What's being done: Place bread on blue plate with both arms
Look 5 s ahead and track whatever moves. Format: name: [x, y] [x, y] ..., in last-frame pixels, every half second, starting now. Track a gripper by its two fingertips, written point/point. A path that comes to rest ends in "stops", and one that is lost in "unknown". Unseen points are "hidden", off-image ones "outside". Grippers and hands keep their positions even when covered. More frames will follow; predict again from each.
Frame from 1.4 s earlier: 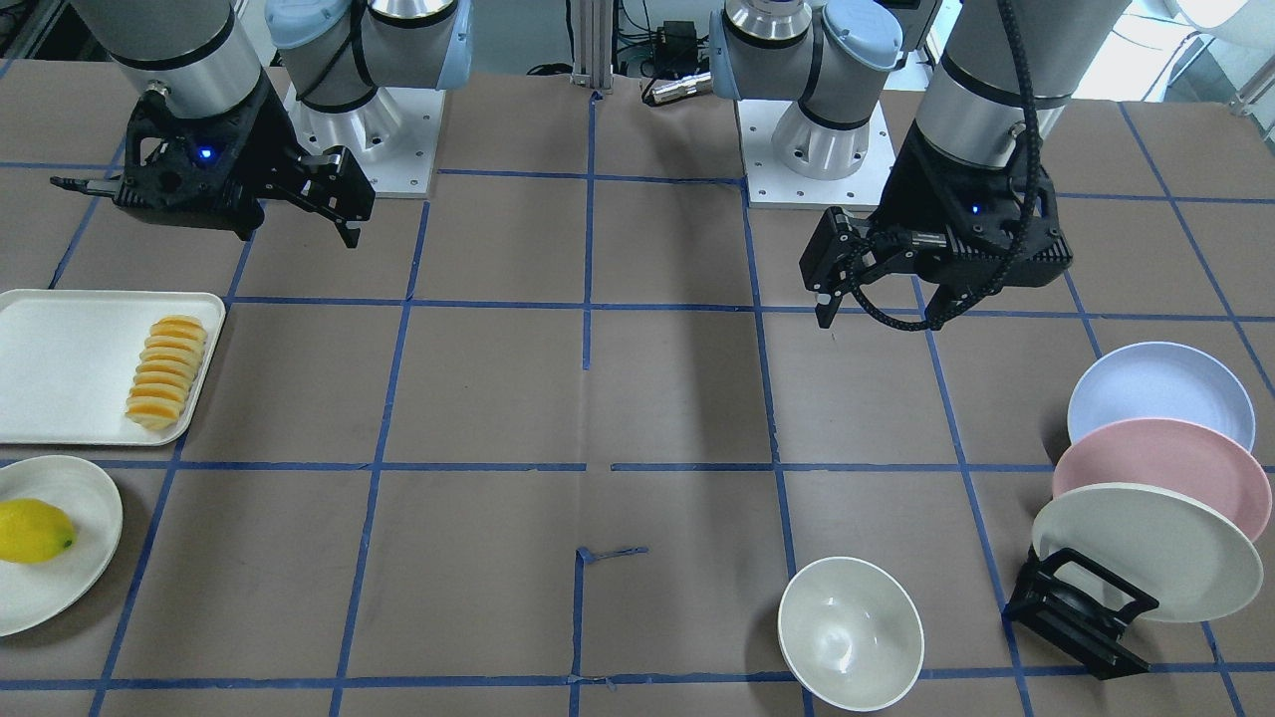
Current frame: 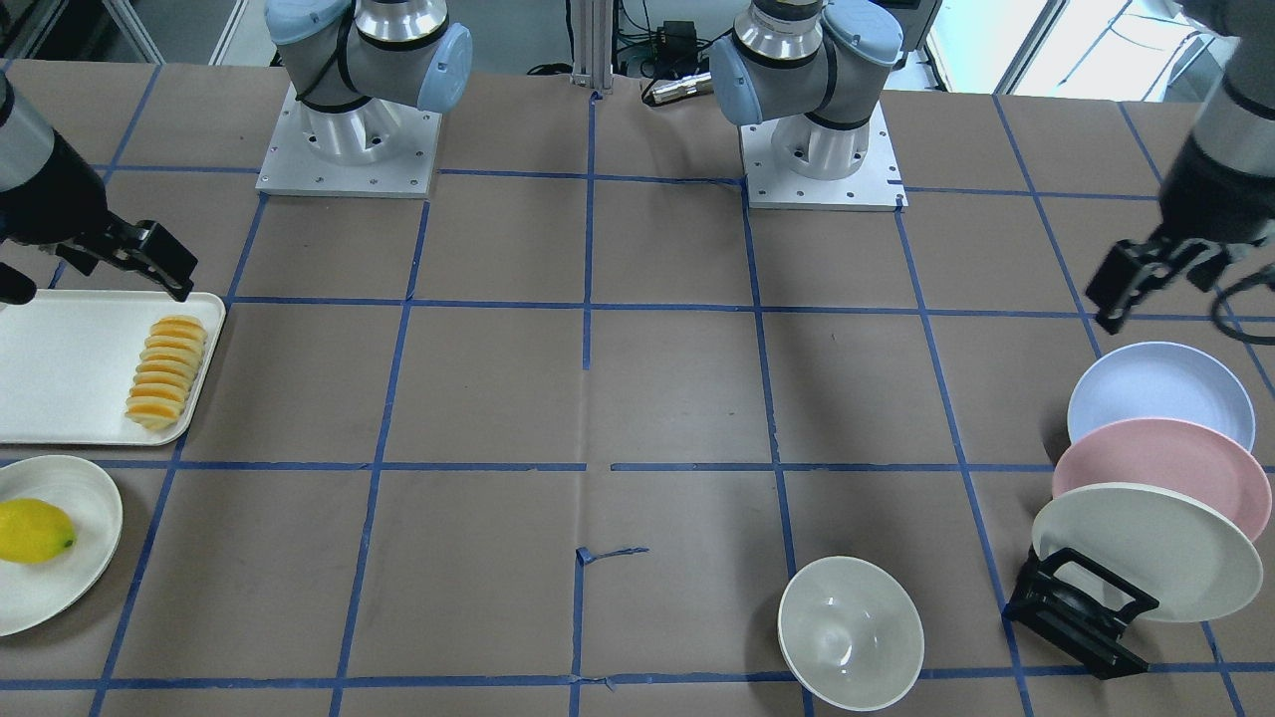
ridged yellow bread loaf: [165, 372] [165, 372] [165, 372] [165, 372] [165, 372] [165, 372] [152, 367] [132, 359] [113, 351] [136, 341] [183, 328]
blue plate: [1161, 402] [1161, 402] [1161, 402] [1161, 403] [1158, 404] [1156, 406] [1159, 389] [1163, 365] [1168, 341] [1075, 335] [929, 338]
robot's left gripper: [1189, 290]/[1103, 327] outside/[1266, 344] outside/[1248, 400] [1241, 369]/[1207, 413] [1236, 364]/[1211, 393] [1219, 376]/[1214, 382] [1215, 375]/[1215, 375] [1229, 362]/[1229, 362] [1252, 315]/[1252, 315] [1185, 228]/[1185, 228] [1029, 291]/[1029, 291]
robot's right gripper: [187, 294]/[98, 270] [104, 353]/[21, 334] [159, 368]/[85, 354] [183, 367]/[110, 357] [195, 371]/[125, 363] [195, 371]/[131, 364] [191, 372]/[132, 364] [162, 371]/[146, 368] [128, 355]/[118, 353] [108, 339]/[99, 339] [170, 324]/[161, 323]

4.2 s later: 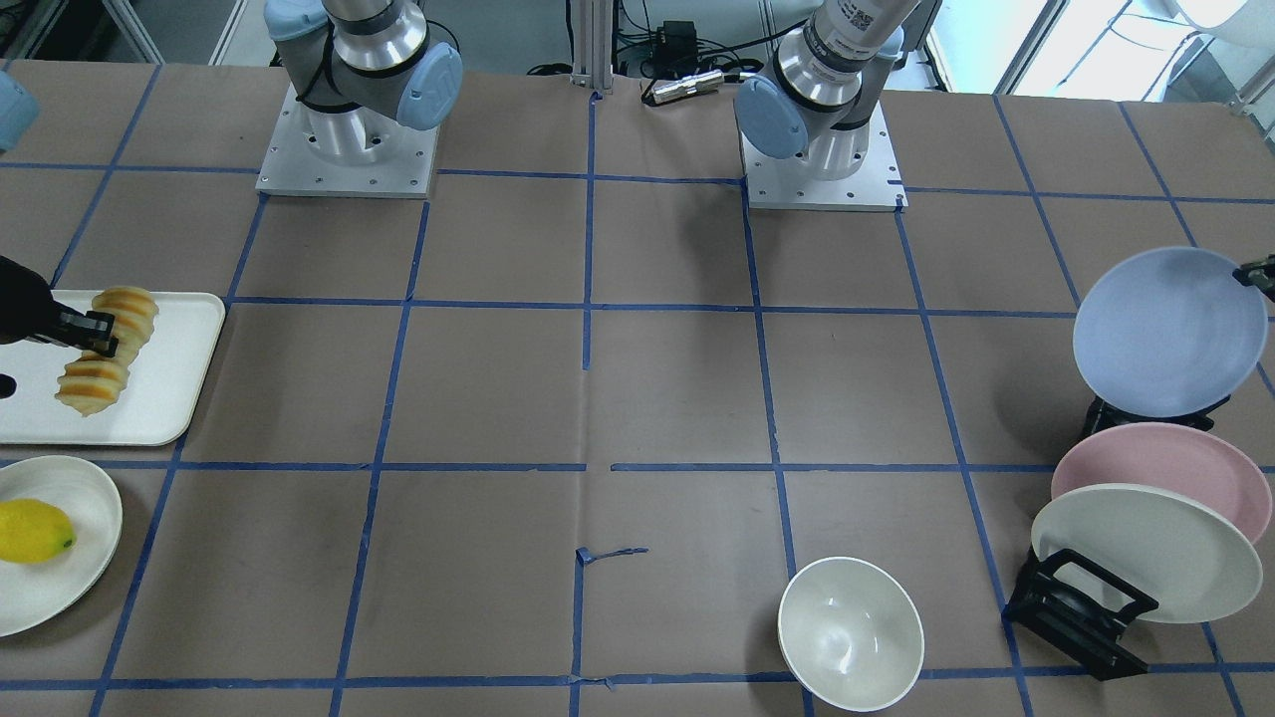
ridged yellow bread loaf: [106, 349] [153, 336] [202, 325] [293, 329] [395, 353] [492, 390] [561, 433] [580, 446] [591, 455] stops
blue plate: [1169, 333] [1023, 336] [875, 343] [695, 438] [612, 469] [588, 468] stops
robot's left gripper: [1240, 279]/[1240, 279] [1143, 231]/[1143, 231] [968, 345]/[968, 345] [769, 460]/[769, 460] [671, 464]/[671, 464] [693, 475]/[660, 468] [843, 448]/[761, 430] [912, 300]/[817, 291] [921, 265]/[822, 256] stops
robot's right gripper: [113, 349]/[103, 348] [120, 332]/[111, 331] [209, 323]/[200, 322] [299, 324]/[291, 323] [400, 338]/[391, 338] [488, 388]/[480, 388] [556, 429]/[549, 429] [601, 443]/[593, 443] [617, 436]/[570, 434] [575, 406]/[495, 400] [466, 330]/[373, 325]

